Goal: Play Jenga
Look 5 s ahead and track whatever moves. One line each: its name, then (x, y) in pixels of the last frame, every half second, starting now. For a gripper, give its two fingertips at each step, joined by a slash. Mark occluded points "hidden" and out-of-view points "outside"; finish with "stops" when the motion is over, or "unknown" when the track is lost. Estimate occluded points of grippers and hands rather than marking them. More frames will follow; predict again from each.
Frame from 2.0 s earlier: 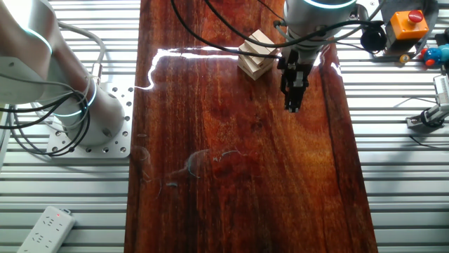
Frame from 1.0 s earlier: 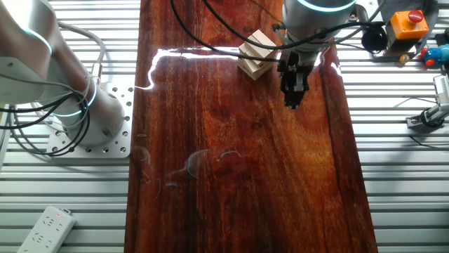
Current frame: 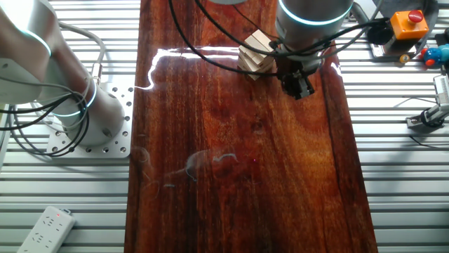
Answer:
gripper: (288, 91)/(288, 91) (289, 91)/(289, 91) (292, 90)/(292, 90) (292, 90)/(292, 90) (292, 90)/(292, 90) (292, 90)/(292, 90) (292, 90)/(292, 90) (292, 90)/(292, 90) (293, 90)/(293, 90) (300, 89)/(300, 89) (309, 89)/(309, 89)

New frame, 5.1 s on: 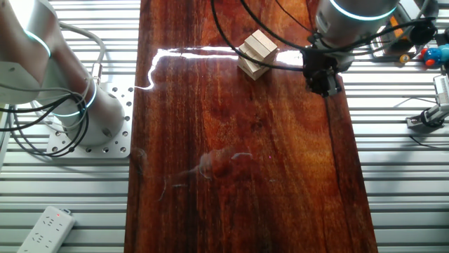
gripper: (310, 89)/(310, 89) (312, 92)/(312, 92) (312, 92)/(312, 92) (310, 88)/(312, 92) (310, 86)/(313, 93) (307, 81)/(310, 88) (304, 79)/(306, 86) (299, 76)/(304, 89) (297, 76)/(302, 89) stops

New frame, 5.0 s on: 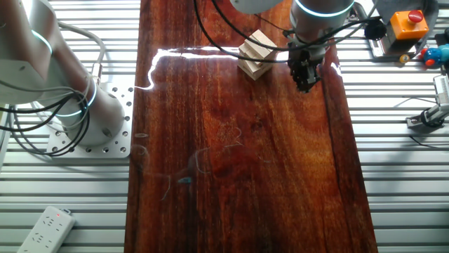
gripper: (294, 76)/(299, 89) (292, 77)/(297, 89) (289, 76)/(294, 88) (288, 79)/(290, 87) (285, 78)/(289, 90) (286, 80)/(289, 89) stops

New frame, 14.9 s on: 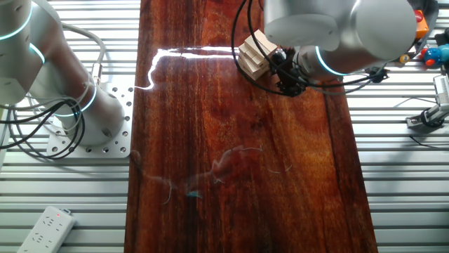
gripper: (272, 78)/(275, 84) (273, 75)/(275, 81) (273, 73)/(276, 80) (271, 73)/(274, 79) (268, 74)/(270, 80) (266, 74)/(268, 80) (265, 74)/(267, 80) (263, 74)/(266, 80) stops

